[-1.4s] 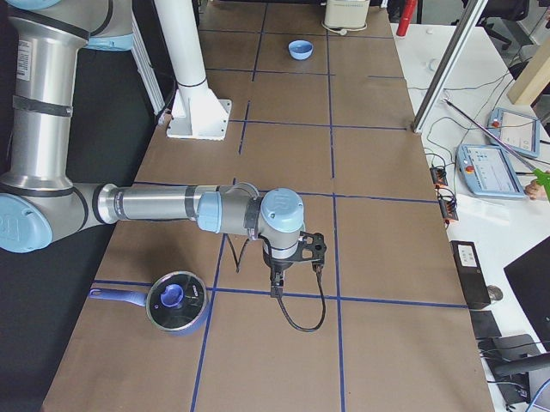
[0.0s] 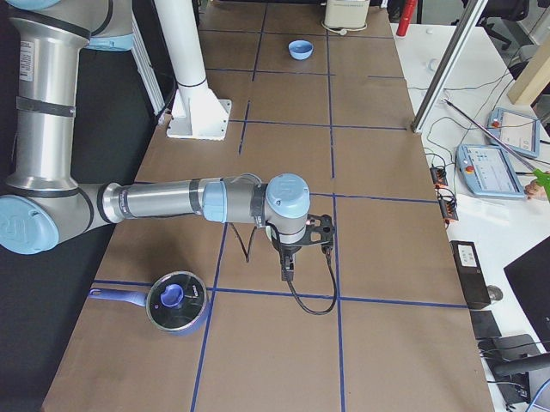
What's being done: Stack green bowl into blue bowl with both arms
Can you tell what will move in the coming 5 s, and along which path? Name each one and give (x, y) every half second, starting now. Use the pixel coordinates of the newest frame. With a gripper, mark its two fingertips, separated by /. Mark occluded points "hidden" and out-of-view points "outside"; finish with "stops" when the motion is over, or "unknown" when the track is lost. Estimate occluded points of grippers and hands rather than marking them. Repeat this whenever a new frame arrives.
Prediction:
blue bowl: (300, 50) (300, 50) (300, 50) (300, 50) (298, 51) (305, 48) (306, 60) (298, 95) (296, 105) (293, 116) (293, 116)
left gripper: (287, 281)/(288, 271) (289, 277)/(290, 268) (292, 274)/(293, 264) (294, 271)/(295, 261) (296, 268)/(297, 259) (297, 267)/(298, 258) (298, 263)/(299, 254) (300, 254)/(301, 245) stops
right gripper: outside outside outside (300, 46)/(300, 41) (298, 47)/(298, 43) (303, 45)/(303, 41) (303, 57)/(304, 53) (294, 91)/(295, 87) (291, 101)/(292, 96) (291, 109)/(291, 103) (300, 96)/(294, 90)

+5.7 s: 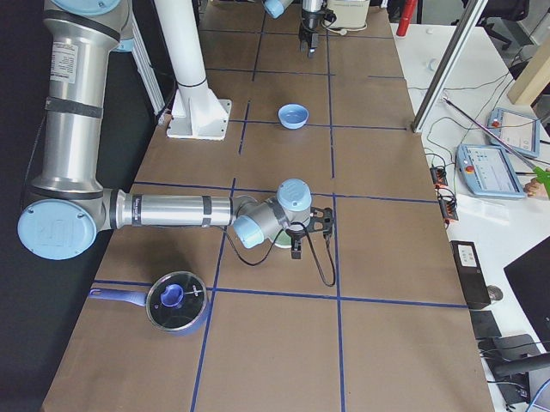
green bowl: (283, 231) (283, 231) (284, 228) (292, 210) (301, 167) (303, 127) (302, 105) (296, 110) hidden hidden hidden
left gripper: (296, 258)/(297, 248) (290, 258)/(291, 249) (287, 255)/(289, 246) (292, 236)/(293, 230) (298, 190)/(299, 184) (300, 145)/(301, 140) (299, 119)/(300, 115) (292, 121)/(293, 116) (300, 132)/(300, 126) (312, 146)/(313, 140) (325, 169)/(325, 163)
right gripper: (310, 58)/(302, 51) (311, 53)/(304, 48) (312, 50)/(304, 45) (312, 49)/(305, 44) (312, 45)/(306, 40) (311, 41)/(308, 35) (311, 37)/(309, 31) (312, 35)/(309, 29) (312, 27)/(309, 21) (311, 16)/(309, 11) (311, 8)/(309, 3)

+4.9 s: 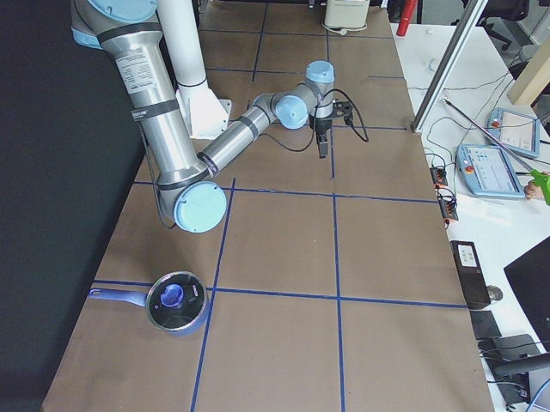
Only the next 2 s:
left gripper: (322, 158)/(323, 151) (334, 216)/(330, 211) (330, 254)/(326, 248) (315, 280)/(313, 272) (301, 304)/(301, 294)

